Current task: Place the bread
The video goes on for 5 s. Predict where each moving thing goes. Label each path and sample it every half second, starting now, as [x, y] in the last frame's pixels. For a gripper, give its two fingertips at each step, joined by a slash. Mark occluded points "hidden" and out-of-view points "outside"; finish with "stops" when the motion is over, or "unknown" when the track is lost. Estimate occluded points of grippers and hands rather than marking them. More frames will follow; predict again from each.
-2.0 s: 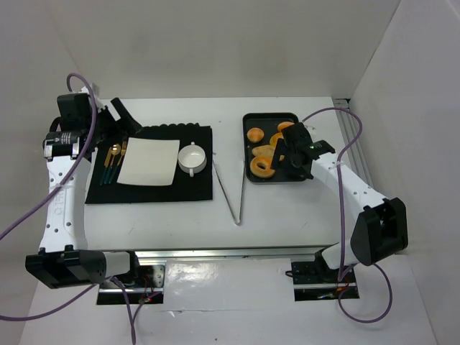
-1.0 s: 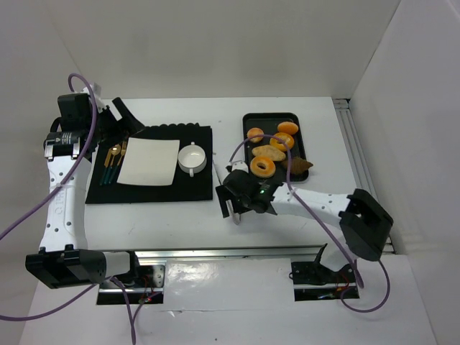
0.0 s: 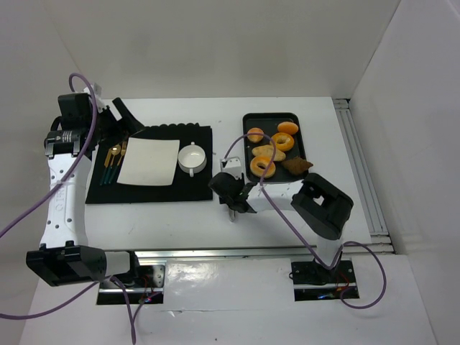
metal tongs: [231, 190] [237, 161] [281, 133] [283, 139] [279, 144] [275, 151] [276, 149] [274, 142] [215, 130] [196, 142] [267, 126]
orange bagel: [282, 142] [282, 142] [282, 142] [282, 142] [281, 141] hidden [281, 138] [274, 135] [267, 134] stops
robot's left gripper: [123, 139]/[143, 127] [125, 139]/[144, 127] [126, 139]/[146, 127] [127, 140]/[146, 128] [128, 140]/[147, 128] [129, 141]/[148, 129] [129, 142]/[148, 131] [118, 145]/[138, 132] [107, 149]/[127, 133] stops
robot's right gripper: [225, 193]/[236, 192] [234, 170]/[238, 169] [282, 135]/[290, 137] [279, 139]/[288, 143] [277, 143]/[286, 146] [272, 150]/[282, 153] [274, 151]/[279, 153] [273, 148]/[277, 149] [216, 132]/[220, 132] [193, 146]/[196, 146] [265, 129]/[269, 130]

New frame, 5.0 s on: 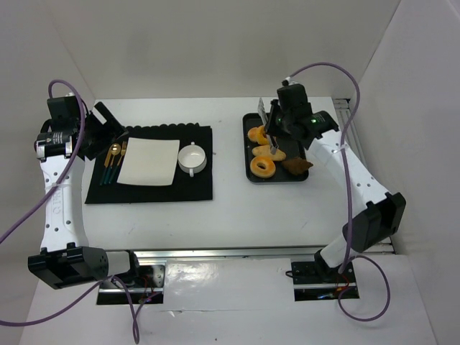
metal tongs: [267, 126] [274, 137] [270, 141] [269, 143] [260, 138] [218, 134] [167, 165] [165, 154] [198, 144] [253, 140] [265, 141]
orange bagel: [267, 134] [267, 134] [267, 134] [267, 134] [256, 126] [206, 117] [149, 155] [142, 162] stops
robot's right gripper: [265, 129]/[269, 130] [270, 138]/[278, 140] [267, 141]/[278, 143] [265, 146]/[272, 147] [269, 142]/[273, 142] [203, 137]/[207, 136] [167, 168]/[170, 167] [165, 160]/[175, 156] [193, 150]/[205, 147] [267, 137]/[278, 140] [266, 140]/[277, 144]

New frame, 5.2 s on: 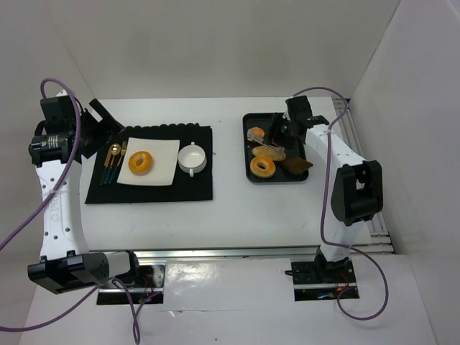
metal tongs: [265, 142] [267, 138] [264, 127] [222, 128] [177, 154] [177, 154] [192, 138] [231, 146] [243, 179] [239, 188] [239, 199]
small round bun: [255, 134] [254, 131] [250, 119] [201, 118] [156, 151] [159, 155] stops
robot's right gripper: [264, 142]/[276, 146] [266, 138]/[271, 140] [272, 126]/[276, 127] [217, 126]/[221, 126] [178, 159]/[182, 158] [175, 157]/[185, 156] [188, 143]/[198, 143] [234, 152]/[245, 152] [241, 180]/[252, 178] [237, 192]/[250, 189] [237, 173]/[261, 172]

